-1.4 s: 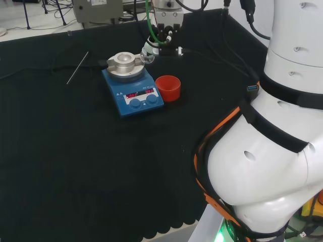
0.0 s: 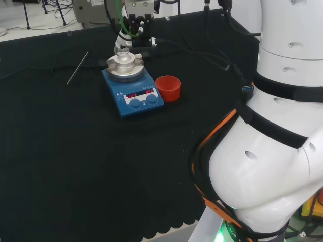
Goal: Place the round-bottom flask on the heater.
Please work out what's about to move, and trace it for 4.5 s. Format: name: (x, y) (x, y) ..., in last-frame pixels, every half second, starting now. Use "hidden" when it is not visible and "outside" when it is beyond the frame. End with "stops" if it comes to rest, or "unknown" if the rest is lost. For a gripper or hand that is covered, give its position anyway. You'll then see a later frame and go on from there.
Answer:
glass round-bottom flask: (122, 49) (121, 47) (120, 46) (119, 44) (121, 48) (123, 51) (125, 54) stops
robot's hand: (126, 43) (120, 42) (119, 40) (121, 39) (125, 45) (128, 44) (130, 49) (131, 52) (125, 40) (119, 36)

